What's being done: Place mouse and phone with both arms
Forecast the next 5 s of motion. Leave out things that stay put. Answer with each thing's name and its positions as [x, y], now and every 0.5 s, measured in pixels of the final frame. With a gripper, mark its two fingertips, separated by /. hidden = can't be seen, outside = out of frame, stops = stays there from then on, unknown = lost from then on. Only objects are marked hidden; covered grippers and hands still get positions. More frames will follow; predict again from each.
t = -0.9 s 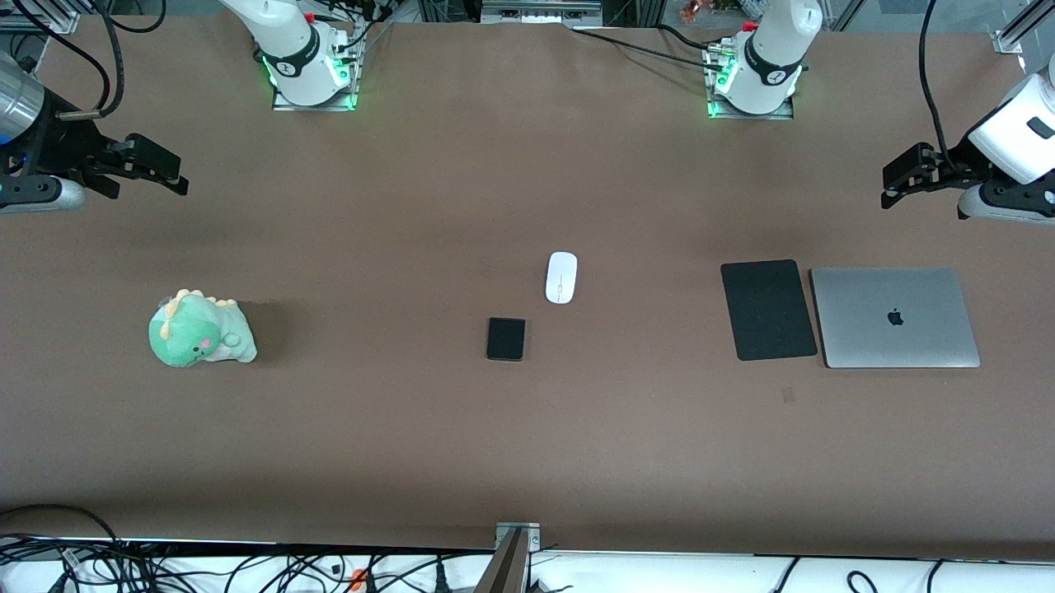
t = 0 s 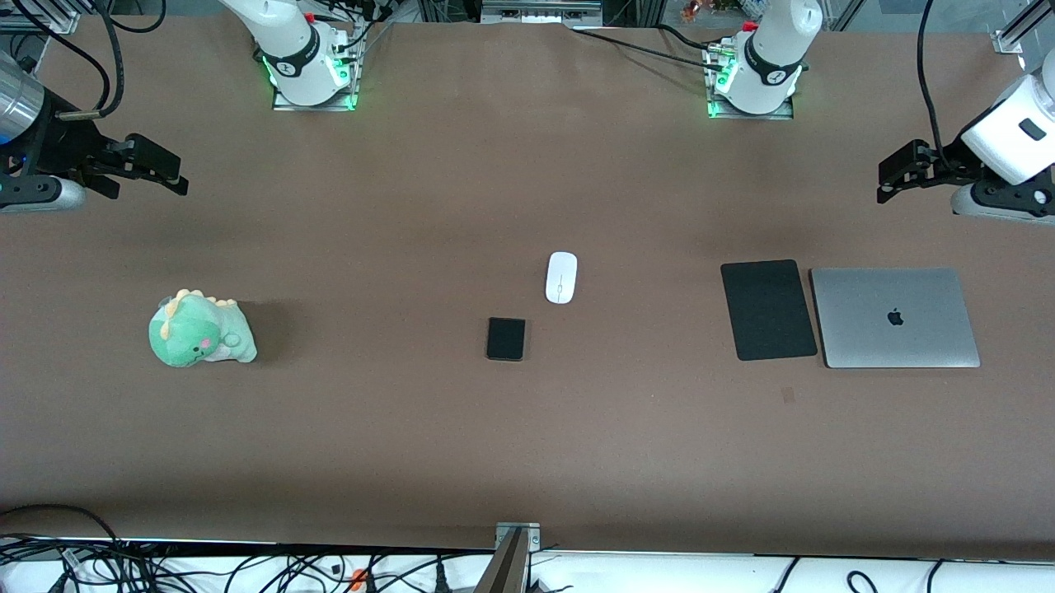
white computer mouse: [560, 277] [560, 277] [560, 277] hidden hidden [560, 277] [570, 279] [657, 302] [747, 301] [758, 296] [762, 298]
robot's left gripper: [881, 198]/[951, 207] [774, 194]/[832, 213] [644, 262]/[693, 281] [551, 280]/[594, 292] [537, 275]/[577, 287] [535, 271]/[574, 283] [543, 277]/[568, 285] [614, 273]/[644, 275] [738, 303]/[771, 306] stops
robot's right gripper: [121, 193]/[183, 190] [124, 195]/[186, 192] [131, 199]/[193, 195] [132, 200]/[193, 196] [133, 200]/[194, 196] [139, 203]/[200, 199] [167, 226]/[225, 221] [216, 272]/[270, 265] [316, 295]/[367, 289] [428, 310]/[475, 312] [465, 332]/[509, 339]

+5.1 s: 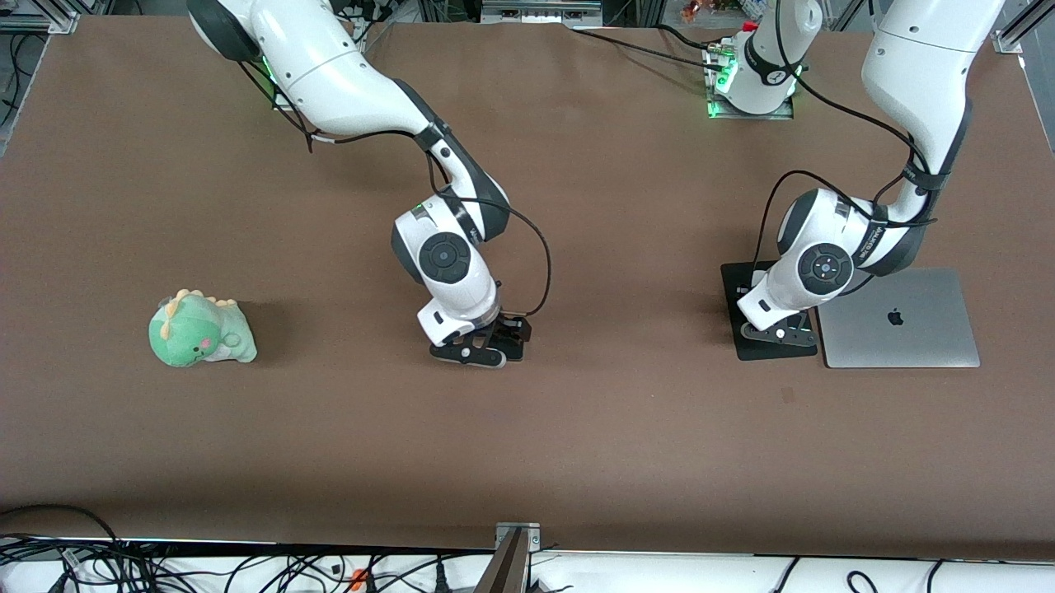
small black phone: [506, 339] [506, 339] [506, 339] [506, 339] [485, 346] [396, 371] [337, 366] [335, 358] [328, 355] stops
robot's left gripper: [745, 300]/[774, 304] [749, 304]/[778, 307] [746, 302]/[791, 308] [770, 285]/[821, 289] [799, 263]/[858, 268] [874, 209]/[944, 217] [887, 192]/[958, 196] [889, 196]/[960, 199] stops
robot's right gripper: [472, 334]/[514, 341] [487, 336]/[528, 342] [486, 337]/[527, 342] [490, 337]/[525, 342] [467, 343]/[503, 348] [377, 362]/[417, 364] [315, 362]/[353, 361] [317, 354]/[354, 354] [304, 353]/[344, 354] [289, 356]/[335, 357] [240, 324]/[295, 326]

